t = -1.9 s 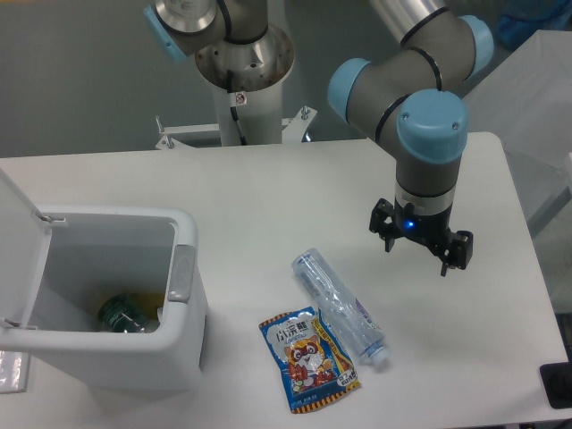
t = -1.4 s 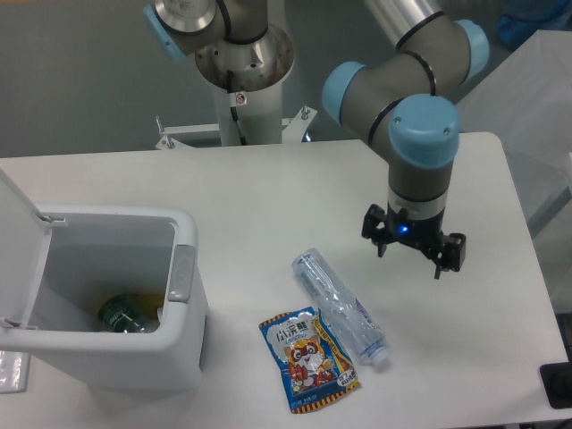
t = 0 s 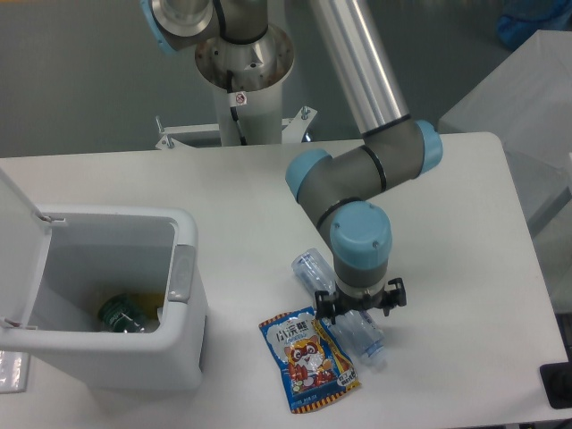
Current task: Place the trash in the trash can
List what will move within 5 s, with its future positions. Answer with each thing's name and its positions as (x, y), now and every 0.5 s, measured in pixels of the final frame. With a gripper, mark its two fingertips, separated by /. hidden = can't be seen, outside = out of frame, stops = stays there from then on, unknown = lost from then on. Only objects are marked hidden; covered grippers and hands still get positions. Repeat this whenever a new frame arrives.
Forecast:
clear plastic bottle: (340, 307) (342, 311) (344, 315) (345, 313) (361, 311) (327, 308) (278, 304) (150, 293) (68, 282) (95, 282) (154, 286)
gripper: (383, 310)/(334, 317) (394, 327)/(346, 340) (377, 332)/(345, 342) (374, 334)/(346, 343) (394, 338)/(363, 347) (395, 335)/(353, 336) (342, 328)/(290, 314) (158, 314)/(105, 288) (63, 315)/(17, 285) (79, 306)/(15, 259) (176, 288)/(106, 249)

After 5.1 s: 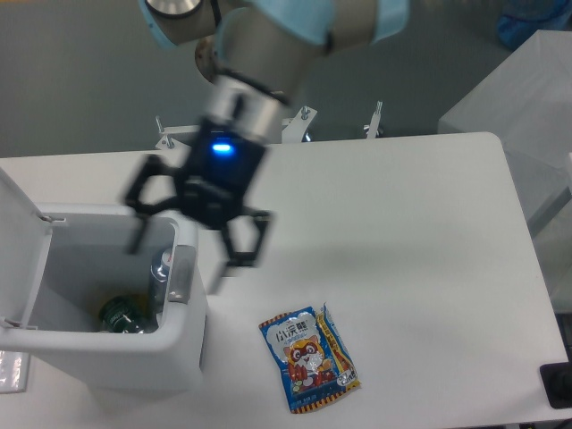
blue snack bag: (309, 359) (309, 359) (309, 359) (309, 359) (310, 360) (313, 364) (304, 376) (305, 382) (250, 343) (170, 291) (106, 257)
gripper: (202, 289)/(131, 252) (378, 319)/(311, 306) (395, 318)/(342, 322) (363, 327)/(315, 334) (349, 330)/(303, 338) (325, 338)/(325, 338) (329, 348)/(329, 348) (312, 345)/(312, 345) (257, 301)/(257, 301) (169, 199)/(169, 199) (65, 165)/(65, 165)

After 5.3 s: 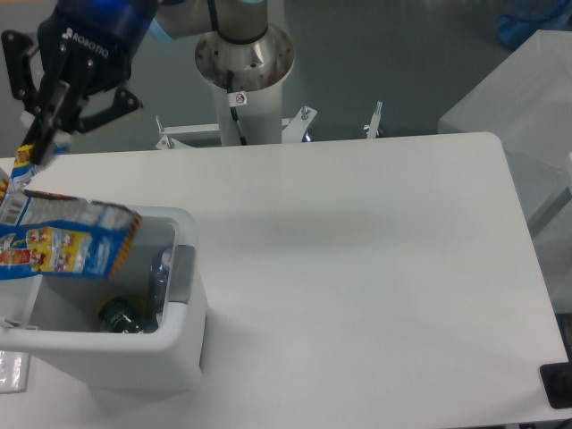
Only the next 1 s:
blue snack bag: (63, 234) (113, 307) (128, 307)
gripper: (36, 159)/(19, 151) (152, 212)/(70, 176) (274, 243)/(204, 224)

